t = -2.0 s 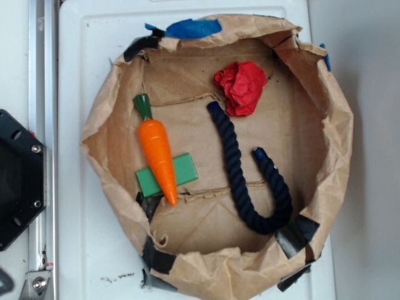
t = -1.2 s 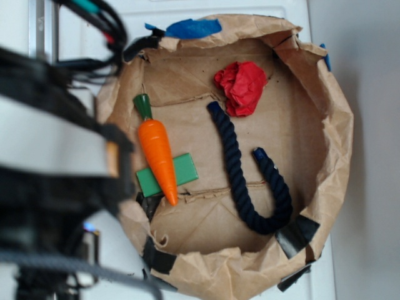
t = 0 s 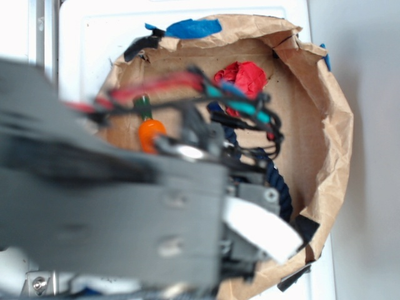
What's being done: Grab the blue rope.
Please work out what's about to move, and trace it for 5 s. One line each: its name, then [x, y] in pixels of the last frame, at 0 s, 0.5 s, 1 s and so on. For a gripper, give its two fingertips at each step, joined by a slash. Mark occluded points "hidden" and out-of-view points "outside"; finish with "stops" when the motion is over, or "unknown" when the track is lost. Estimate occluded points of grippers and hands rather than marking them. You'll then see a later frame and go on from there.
black robot gripper: [209, 169]/[197, 241] [224, 138]/[214, 199] [244, 119]/[232, 177] [262, 106]/[249, 162] [275, 122]/[262, 175] [229, 135]/[216, 188] [234, 142]/[221, 194] [241, 156]/[229, 207] [252, 168]/[236, 217] [259, 154]/[237, 200] [266, 141]/[238, 182]

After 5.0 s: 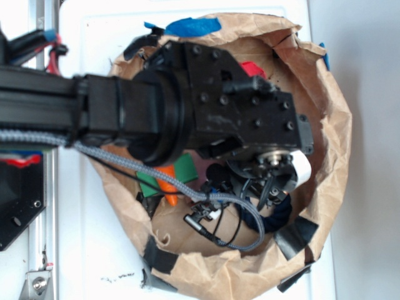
black robot gripper: [266, 141]/[238, 182] [269, 151]/[241, 192] [270, 159]/[244, 199] [273, 159]/[242, 193] [268, 157]/[235, 189] [261, 154]/[227, 187] [252, 154]/[217, 187] [249, 160]/[217, 194] [247, 161]/[220, 199] [251, 162]/[224, 199] [253, 166]/[227, 201]

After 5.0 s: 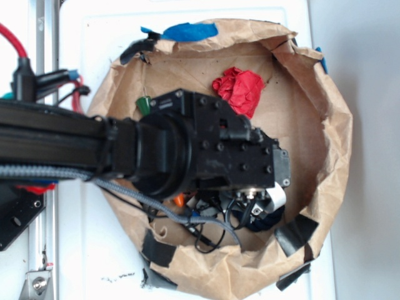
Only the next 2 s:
dark blue rope: [246, 178] [244, 180] [238, 177] [225, 147] [217, 129]
black robot gripper: [253, 166]/[227, 201] [246, 176]/[234, 191] [235, 171]/[225, 182] [228, 142]/[219, 157] [224, 125]/[216, 141]

